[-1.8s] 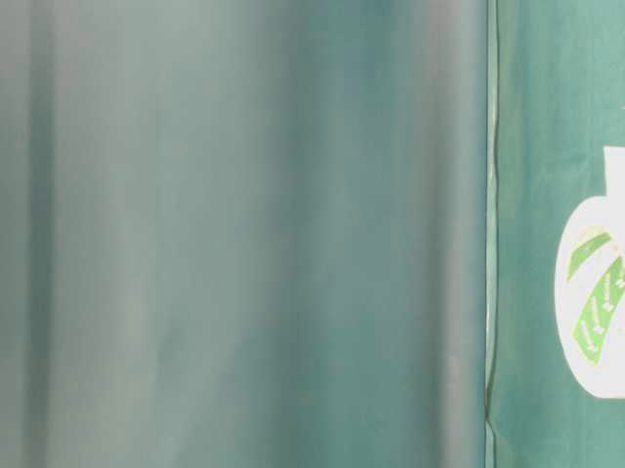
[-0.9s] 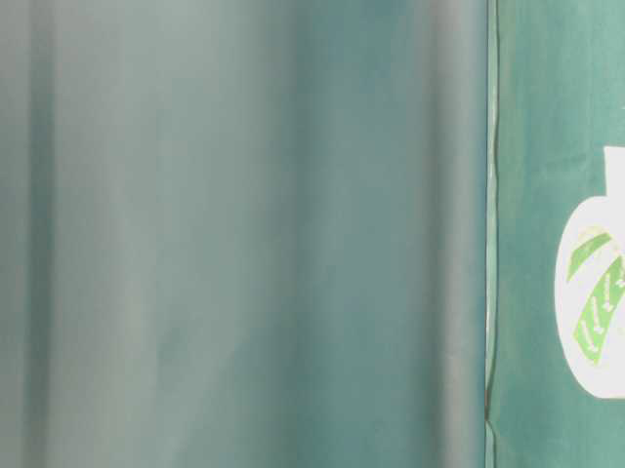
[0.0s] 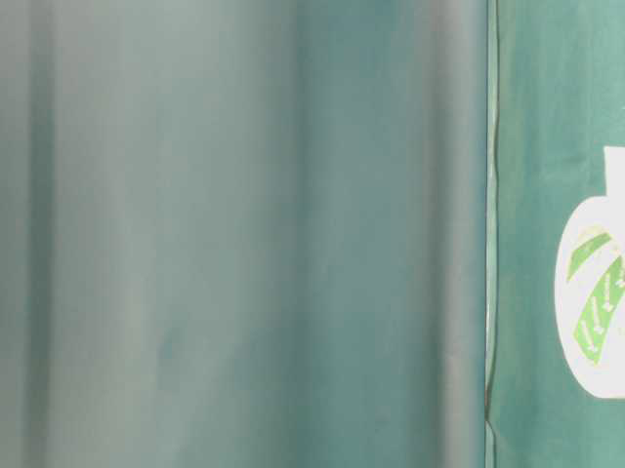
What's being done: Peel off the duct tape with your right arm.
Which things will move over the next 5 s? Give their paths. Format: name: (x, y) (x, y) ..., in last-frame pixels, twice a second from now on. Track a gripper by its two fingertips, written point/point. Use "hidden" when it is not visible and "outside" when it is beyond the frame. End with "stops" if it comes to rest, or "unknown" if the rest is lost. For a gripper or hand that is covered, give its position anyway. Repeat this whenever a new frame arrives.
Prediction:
left gripper: outside (196, 369)/(214, 346) (216, 341)/(231, 323) (290, 347)/(290, 325) (352, 363)/(340, 332) (456, 350)/(424, 323) (560, 325)/(509, 304) outside outside outside outside

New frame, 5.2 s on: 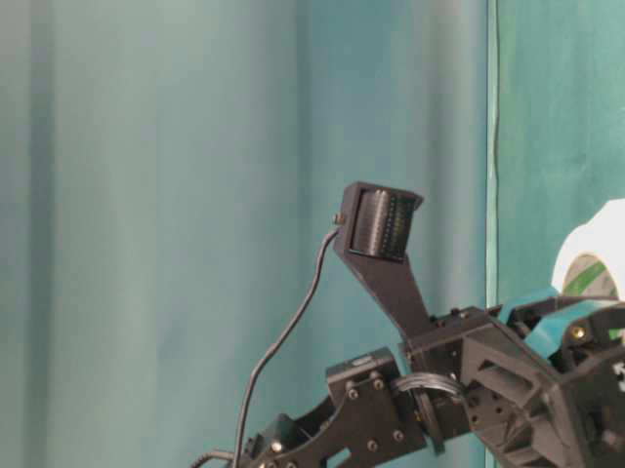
white duct tape roll: (602, 306) (495, 307) (389, 289) (344, 278) (340, 278) (339, 280) (339, 278) (340, 278) (339, 279) (339, 280) (344, 279)
left gripper: outside (510, 316)/(484, 305) (439, 299)/(419, 287) (391, 288)/(373, 276) (387, 288)/(369, 277) (385, 289)/(368, 277) (386, 288)/(368, 276) (387, 289)/(369, 277) (386, 290)/(369, 278) (386, 291)/(368, 279) (391, 294)/(374, 282)
right gripper: outside outside outside outside (335, 176)/(312, 179) (337, 184)/(315, 184) (337, 186)/(318, 184) (340, 182)/(322, 180) (341, 177)/(326, 175) (343, 172)/(330, 170) (344, 174)/(333, 172)

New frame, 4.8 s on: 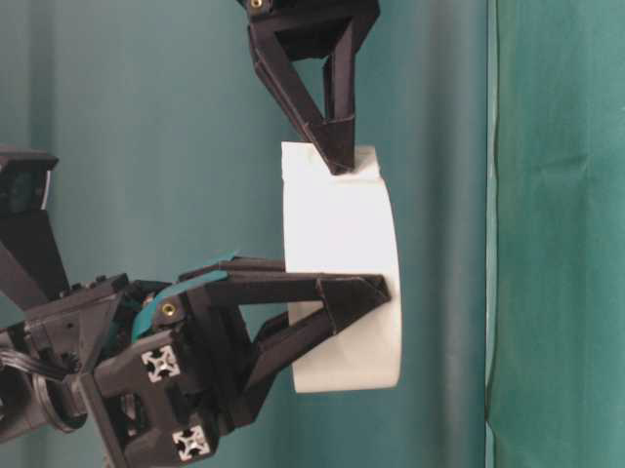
white duct tape roll: (342, 278) (346, 279) (351, 280) (355, 282) (361, 288) (362, 292) (372, 286) (383, 278) (378, 252) (327, 175) (262, 110)
left gripper: (389, 292)/(371, 280) (394, 296)/(376, 284) (400, 300)/(381, 287) (403, 303)/(384, 290) (408, 309)/(390, 296) (413, 311)/(393, 297) (435, 331)/(411, 304) (460, 354)/(432, 312) (475, 359)/(442, 305) (453, 303)/(413, 251) (392, 225)/(350, 178)
right gripper: (343, 174)/(332, 172) (345, 174)/(335, 172) (348, 175)/(337, 173) (356, 182)/(347, 179) (363, 190)/(356, 187) (363, 192)/(356, 189) (359, 192)/(353, 189) (356, 192)/(351, 189) (357, 197)/(352, 194) (379, 219)/(374, 216) (417, 247)/(412, 244)

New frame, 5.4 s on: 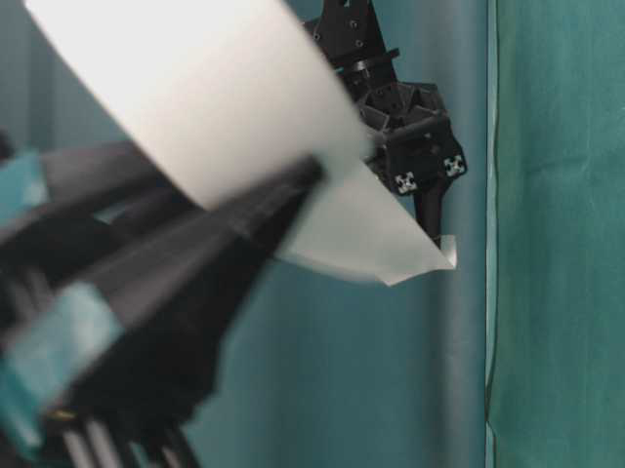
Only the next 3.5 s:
white duct tape roll: (205, 73) (113, 59) (77, 64) (74, 71) (77, 89) (127, 127) (238, 199) (401, 324)
left gripper: (322, 169)/(275, 127) (201, 100)/(152, 74) (137, 91)/(90, 75) (140, 103)/(93, 90) (145, 128)/(98, 113) (232, 184)/(182, 162) (344, 297)/(289, 262) (504, 462)/(451, 414)
right gripper: (432, 254)/(427, 251) (437, 264)/(433, 261) (447, 269)/(442, 266) (454, 265)/(449, 262) (460, 262)/(455, 259) (466, 257)/(461, 254) (468, 256)/(463, 254) (473, 256)/(469, 254)

